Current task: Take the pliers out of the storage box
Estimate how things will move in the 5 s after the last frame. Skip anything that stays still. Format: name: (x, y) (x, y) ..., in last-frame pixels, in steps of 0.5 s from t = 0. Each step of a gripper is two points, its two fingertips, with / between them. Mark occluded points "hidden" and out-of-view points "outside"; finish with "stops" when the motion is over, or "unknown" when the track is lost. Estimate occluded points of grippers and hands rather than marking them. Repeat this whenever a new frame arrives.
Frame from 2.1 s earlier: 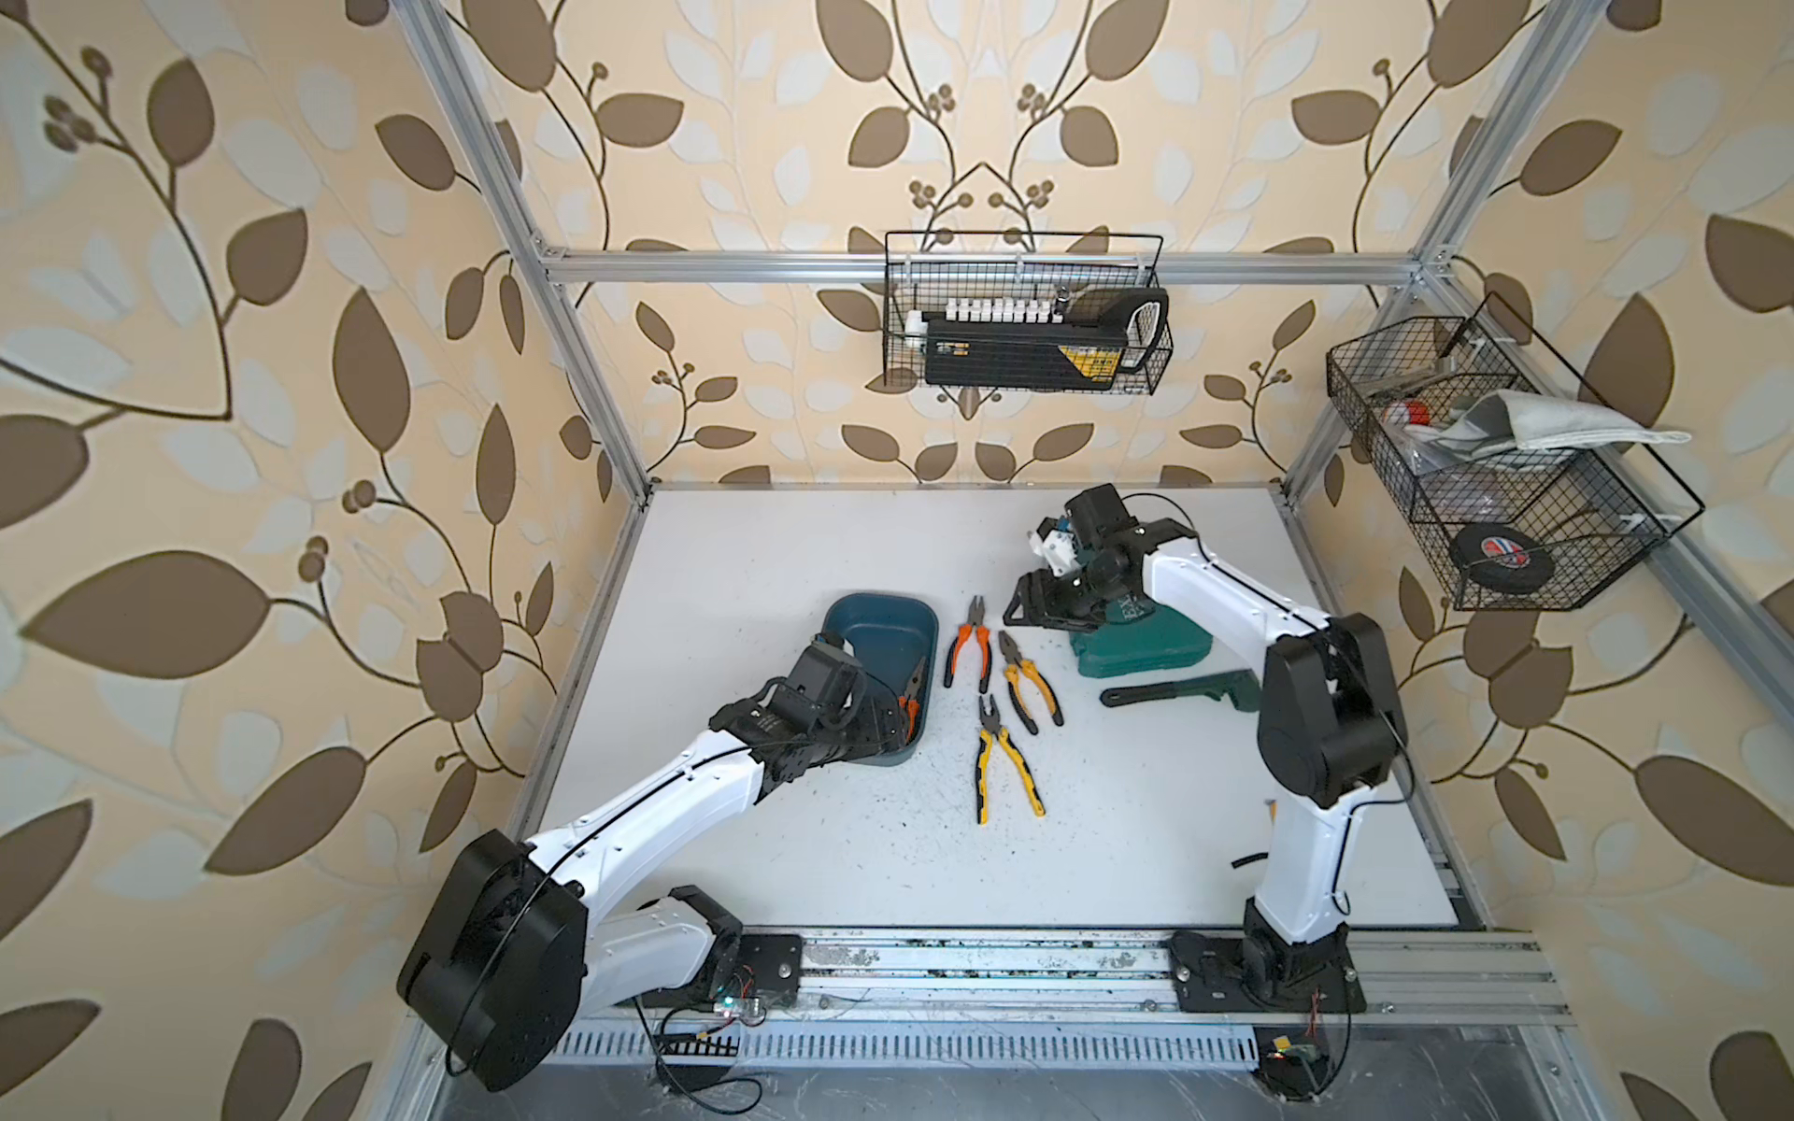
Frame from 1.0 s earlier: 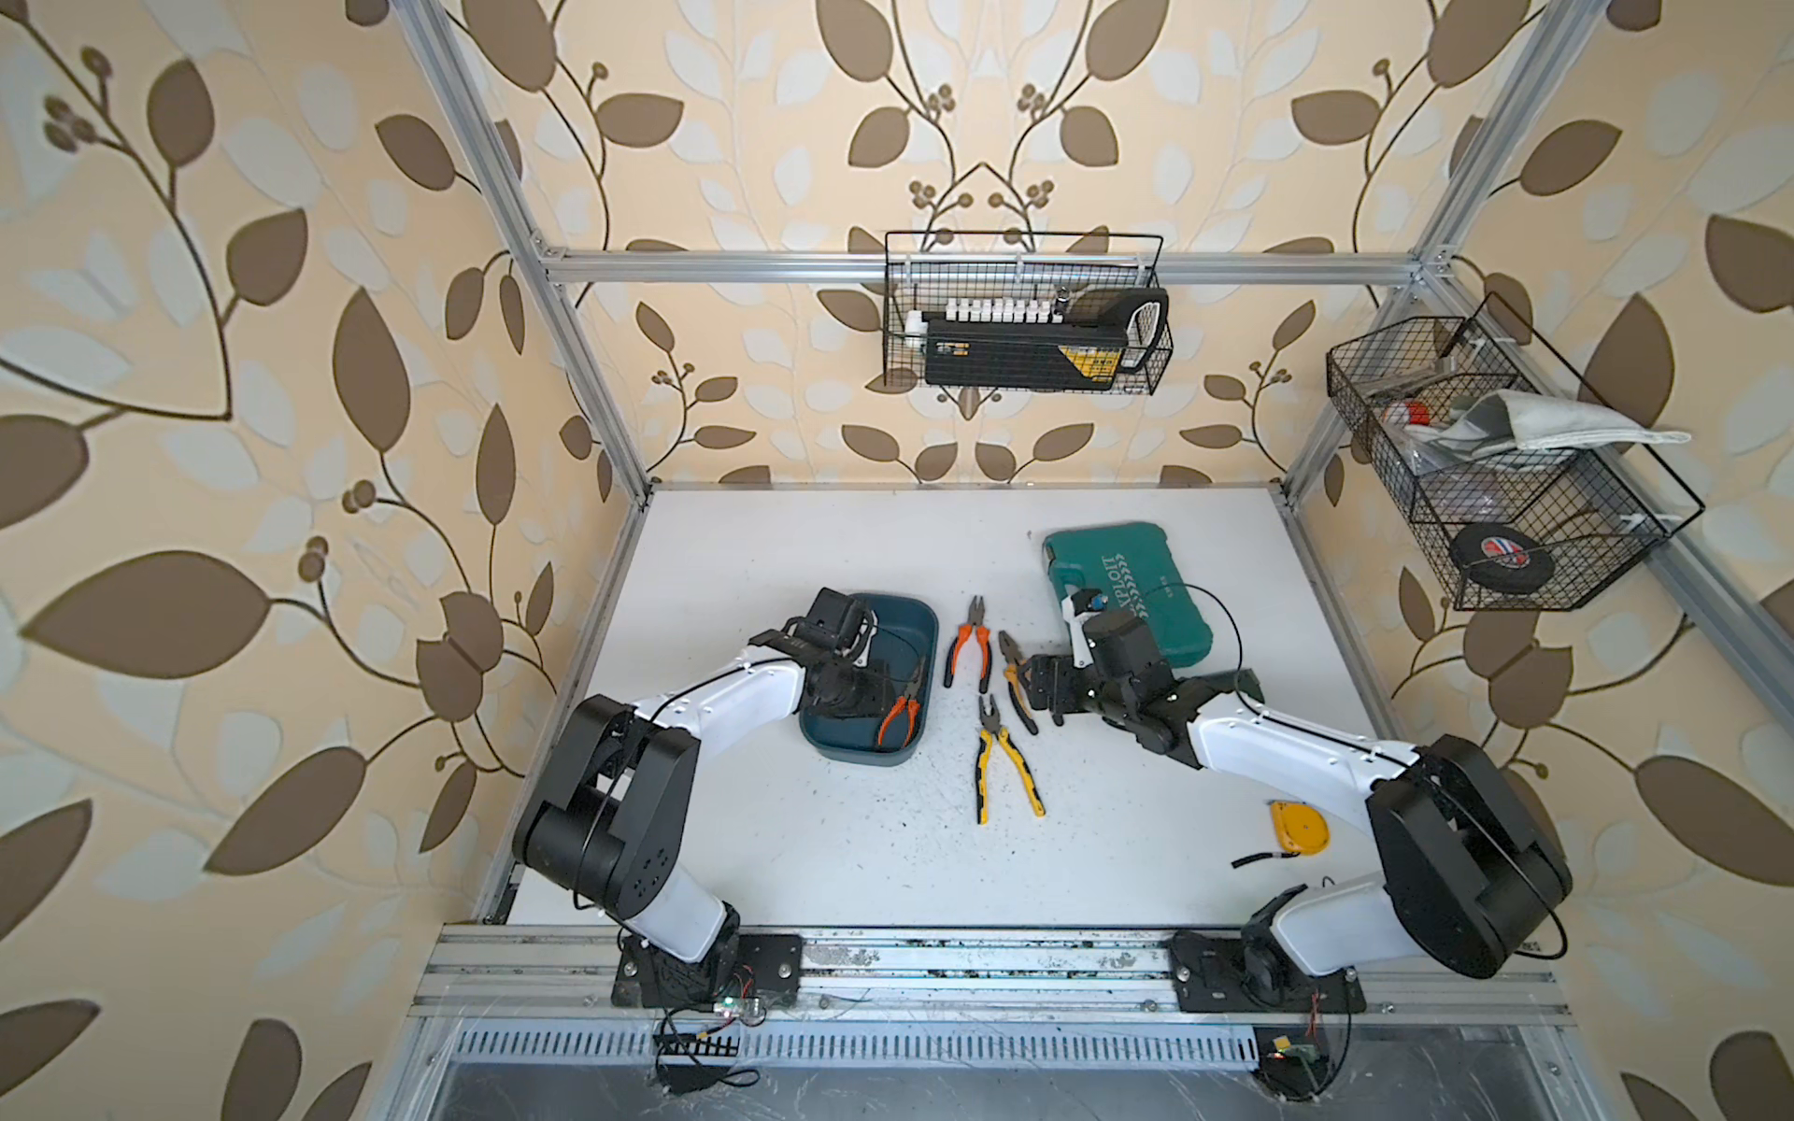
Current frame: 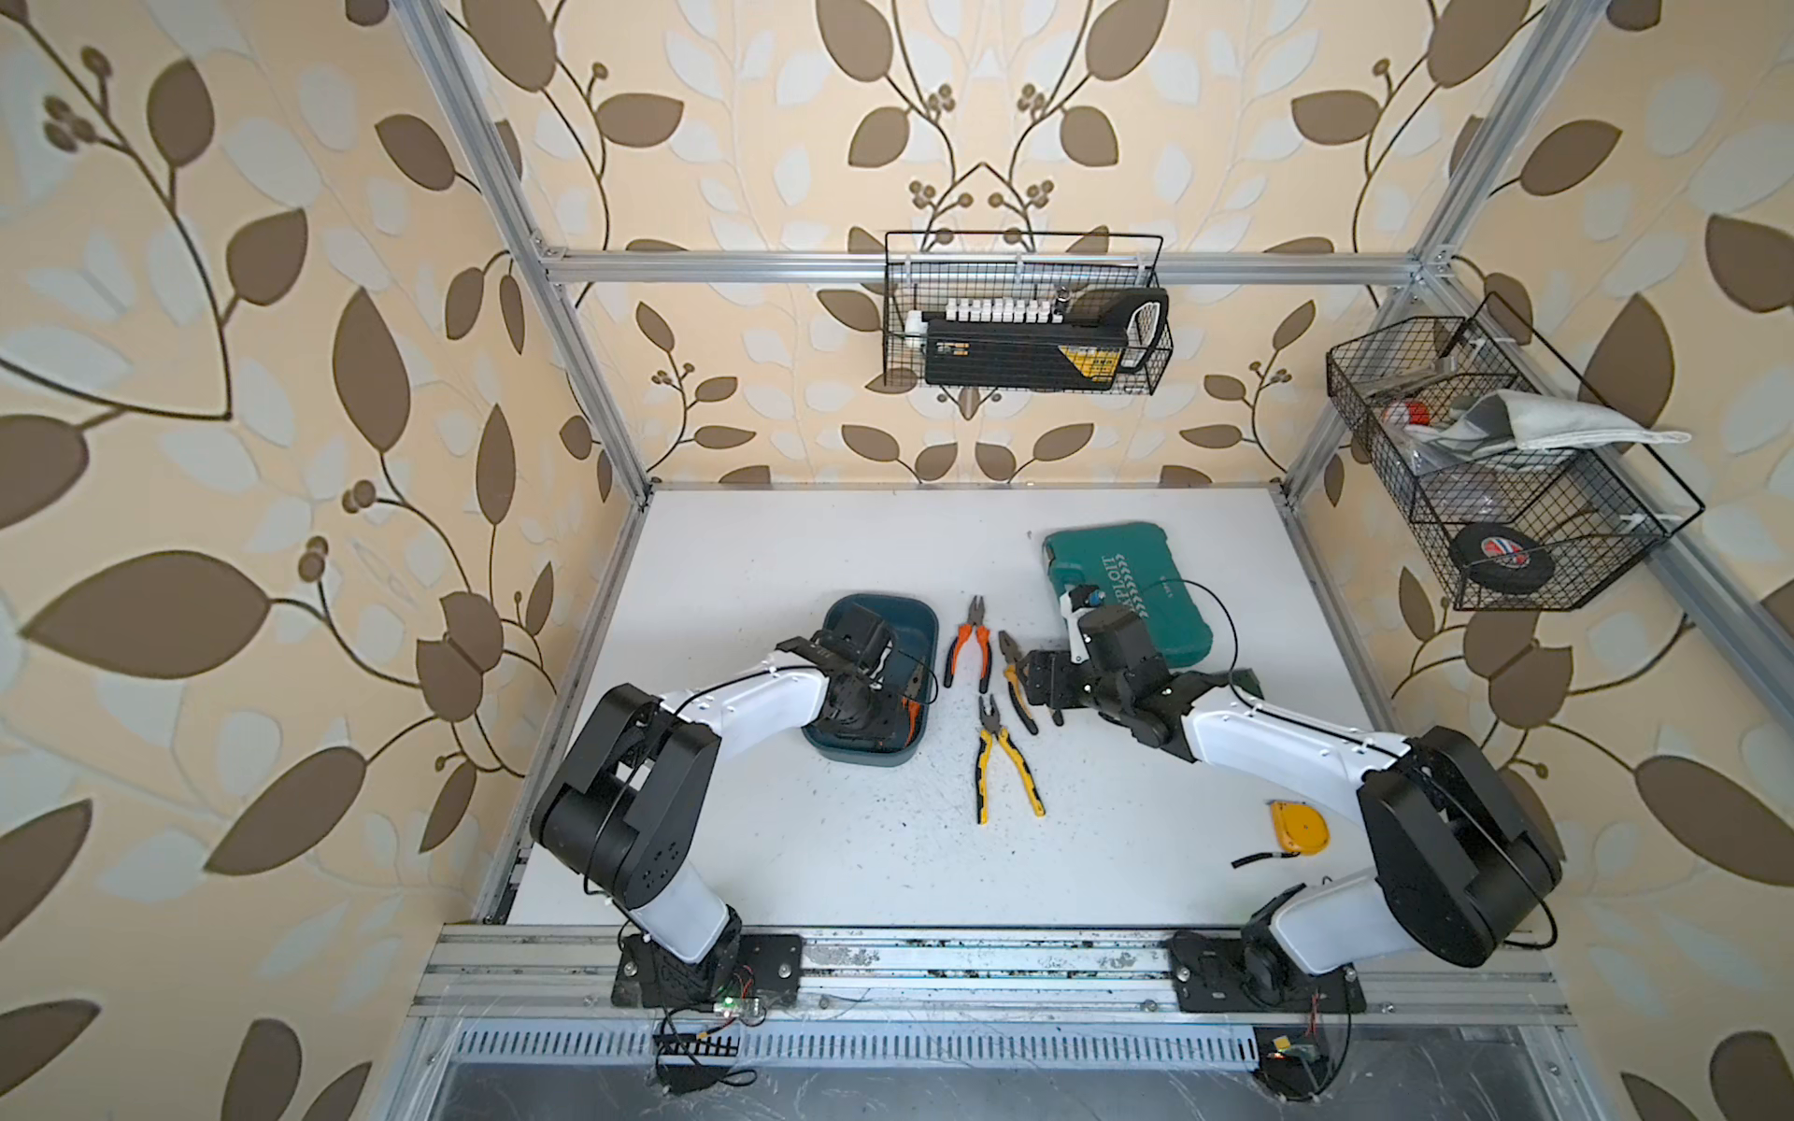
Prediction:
orange long-nose pliers: (903, 712) (906, 712) (908, 712) (896, 696) (895, 685) (900, 676) (900, 682) (901, 685) (902, 688) (915, 692) (962, 685)
robot's left gripper: (875, 726)/(895, 728) (889, 724)/(906, 726) (894, 724)/(901, 725) (882, 711)/(890, 712) (883, 704)/(891, 704) (892, 707)/(899, 707) (891, 712)/(899, 712) (890, 714)/(897, 714) (889, 714)/(899, 713) (872, 704)/(919, 700) (869, 711)/(918, 708)
robot's right gripper: (1018, 668)/(1071, 667) (1020, 672)/(1073, 671) (1021, 673)/(1074, 671) (1017, 673)/(1070, 672) (974, 661)/(1017, 675) (916, 666)/(948, 684) (902, 662)/(932, 680) (888, 671)/(907, 683) (887, 669)/(897, 675) (894, 673)/(904, 679) (969, 639)/(979, 645)

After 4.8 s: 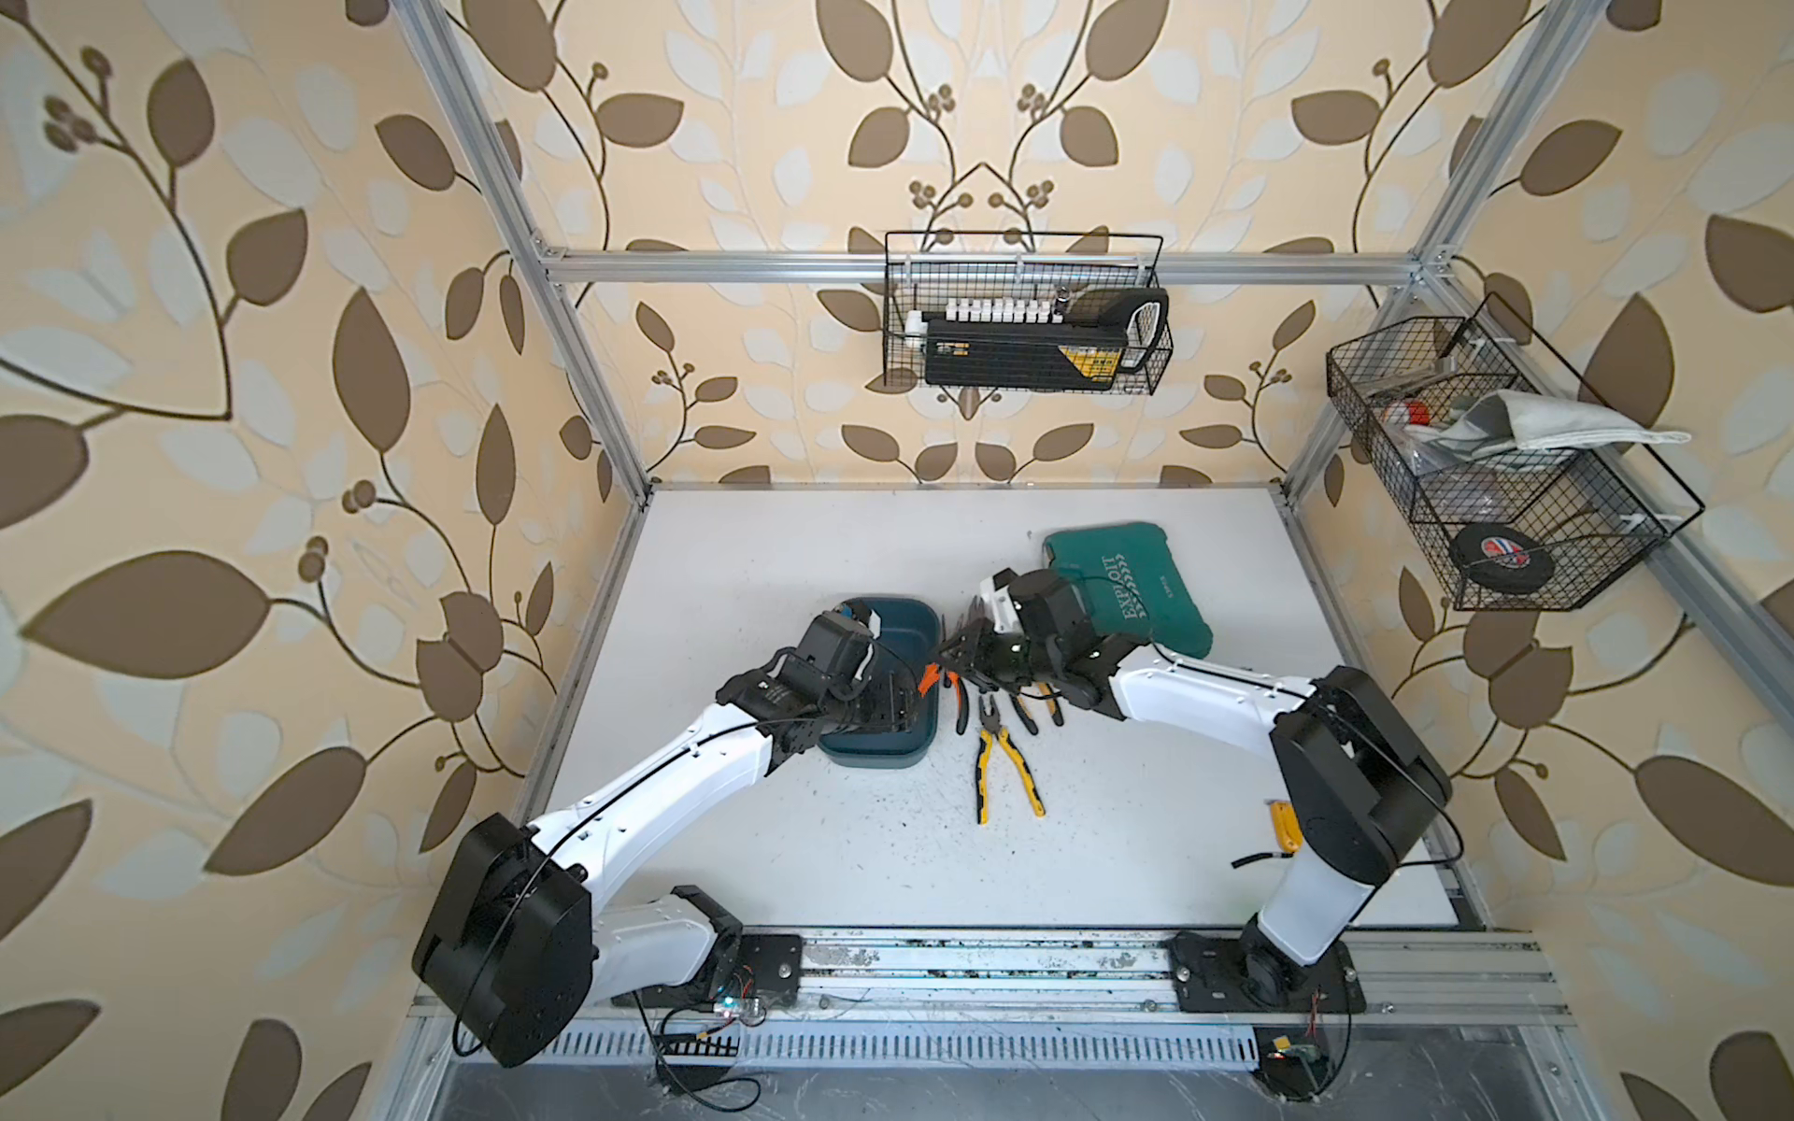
orange long-nose pliers: (939, 681) (1003, 692) (960, 722) (926, 736) (919, 742) (923, 758) stops
robot's left gripper: (872, 704)/(920, 701) (853, 720)/(901, 714) (822, 713)/(869, 697) (813, 721)/(860, 705) (815, 719)/(863, 702) (822, 719)/(868, 703) (822, 720)/(869, 704) (822, 722)/(869, 707) (840, 720)/(883, 700) (886, 714)/(926, 692) (872, 678)/(934, 655)
robot's right gripper: (933, 654)/(943, 661) (995, 667)/(1007, 669) (953, 731)/(965, 733) (903, 695)/(914, 699) (912, 725)/(924, 727) (915, 731)/(928, 733) (916, 735)/(941, 740) (910, 743)/(938, 739) (962, 726)/(1024, 722) (991, 715)/(1061, 717) (1016, 701)/(1087, 697)

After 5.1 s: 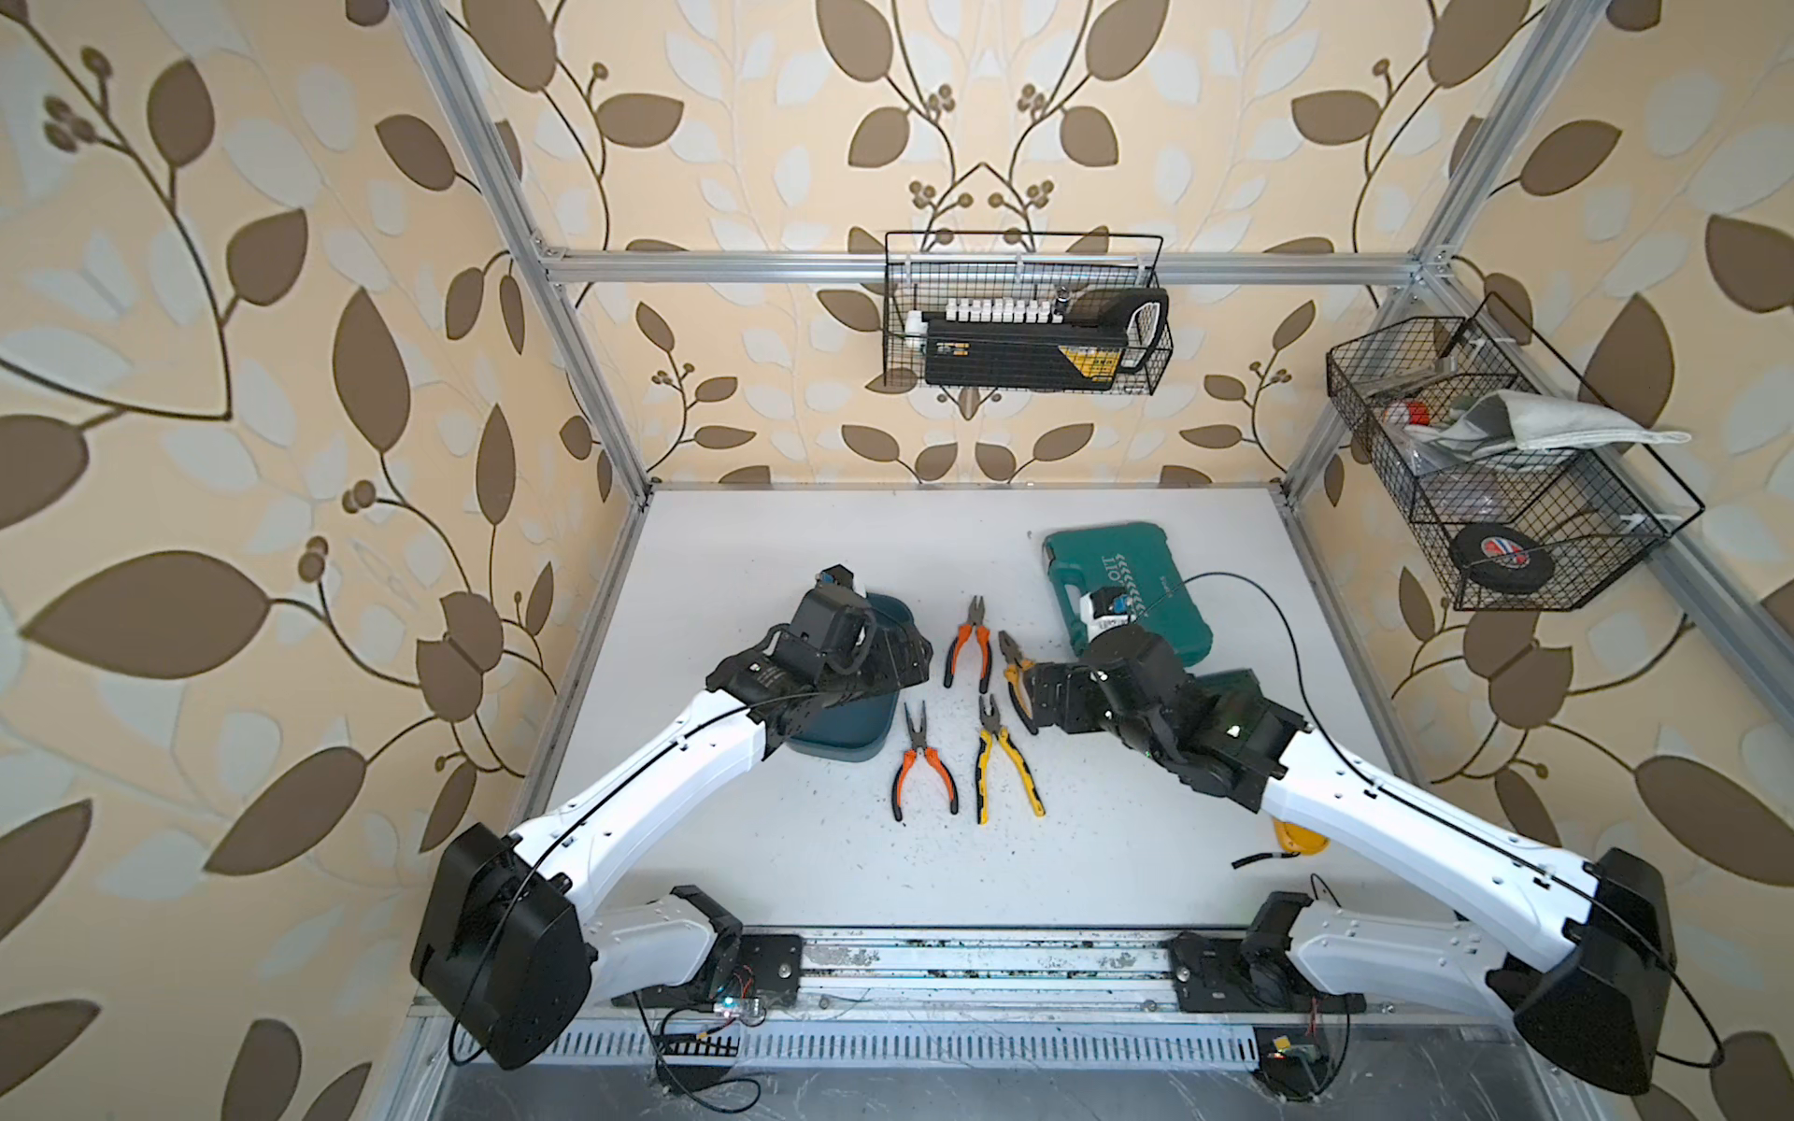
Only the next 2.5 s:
robot's left gripper: (864, 669)/(928, 650) (781, 622)/(859, 623) (725, 639)/(800, 641) (697, 657)/(769, 653) (679, 672)/(747, 661) (696, 653)/(762, 647)
robot's right gripper: (1026, 677)/(1100, 673) (1102, 624)/(1188, 618) (1171, 643)/(1250, 641) (1166, 656)/(1238, 659) (1151, 643)/(1221, 640) (1144, 642)/(1212, 636)

